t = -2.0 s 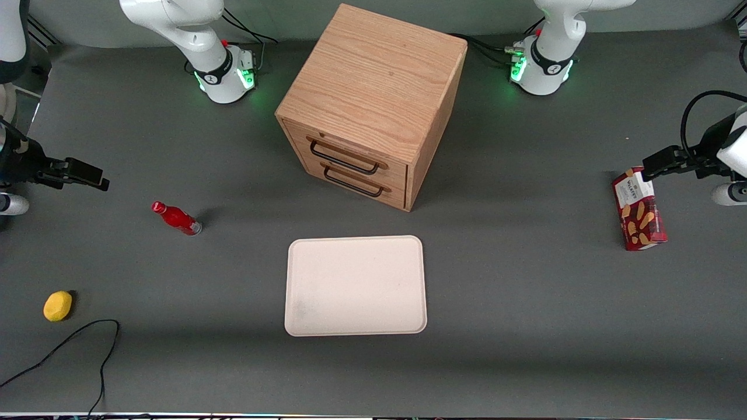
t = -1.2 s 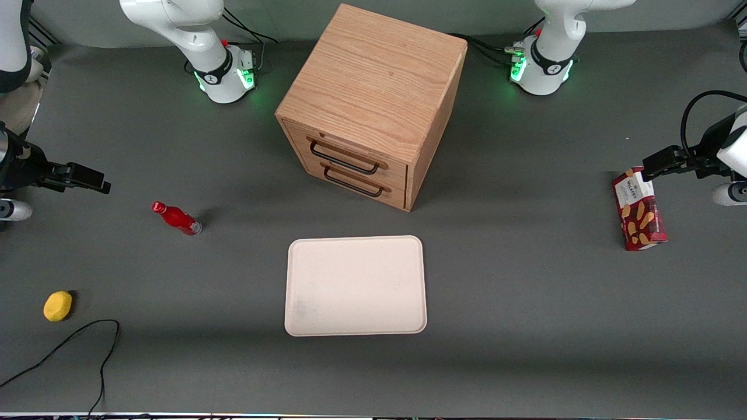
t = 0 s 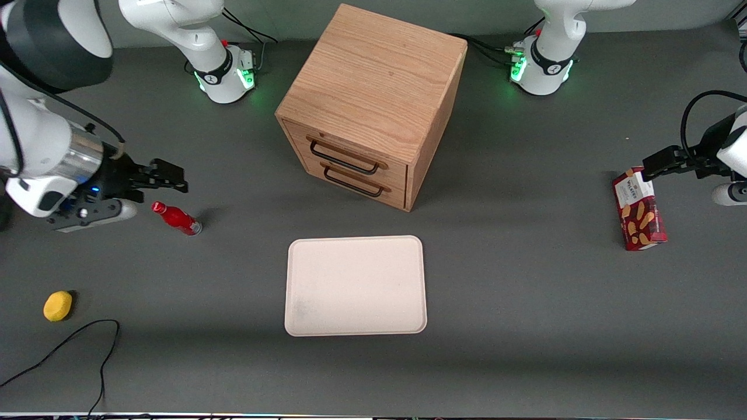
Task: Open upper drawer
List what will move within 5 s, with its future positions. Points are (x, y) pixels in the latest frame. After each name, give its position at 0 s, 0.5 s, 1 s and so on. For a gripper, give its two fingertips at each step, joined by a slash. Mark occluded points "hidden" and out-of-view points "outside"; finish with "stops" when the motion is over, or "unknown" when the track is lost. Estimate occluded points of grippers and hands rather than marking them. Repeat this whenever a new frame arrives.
wooden upper drawer with black handle: (364, 110) (364, 110) (364, 110) (364, 110) (364, 110) (364, 110) (364, 110) (364, 110) (364, 110) (358, 122) (353, 133)
gripper: (146, 198)/(187, 189) (206, 218)/(240, 192) (267, 212)/(288, 177) (303, 197)/(317, 160) (320, 186)/(332, 150) (326, 188)/(337, 153) (330, 187)/(340, 153) (332, 192)/(343, 159) (333, 193)/(344, 160) (332, 208)/(344, 175) (324, 220)/(336, 187)

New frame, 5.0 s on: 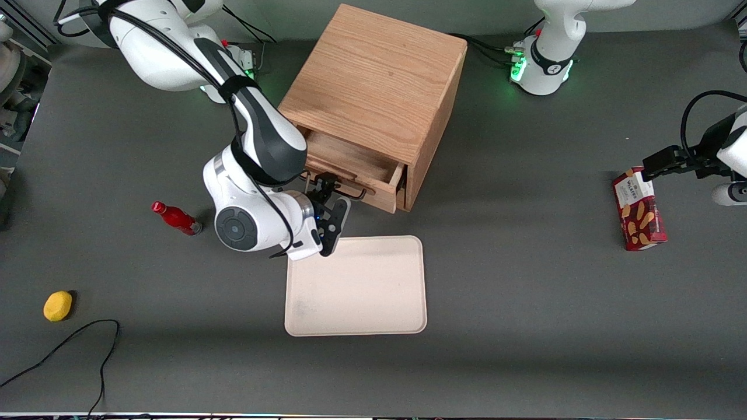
wooden upper drawer with black handle: (354, 132) (349, 142) (345, 151) (341, 159) (337, 167) (334, 174) (331, 181) (328, 188) (326, 192) stops
gripper: (325, 219)/(337, 186) (316, 226)/(327, 193) (307, 239)/(319, 206) (303, 247)/(316, 214) (298, 257)/(312, 224) (294, 266)/(308, 232) (287, 273)/(302, 239) (283, 279)/(299, 245) (279, 283)/(295, 250) (278, 286)/(295, 252) (269, 296)/(287, 261)

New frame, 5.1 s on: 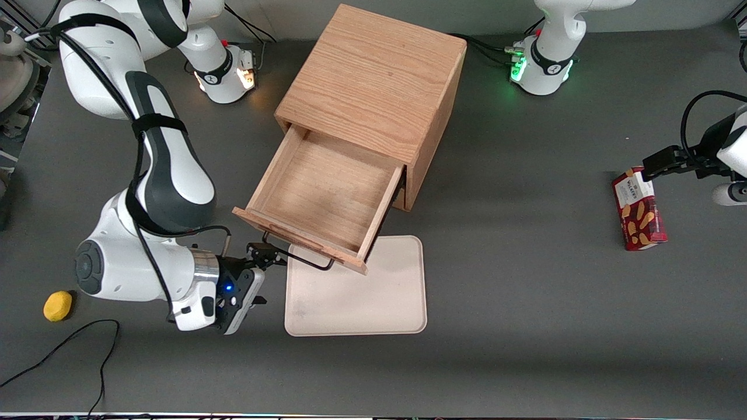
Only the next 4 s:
gripper: (265, 299)/(284, 264) (238, 296)/(259, 260) (148, 246)/(181, 218) (59, 200)/(99, 184) (51, 199)/(96, 194) (56, 184)/(99, 180) (75, 164)/(116, 159) (81, 178)/(122, 173) (86, 184)/(128, 179)

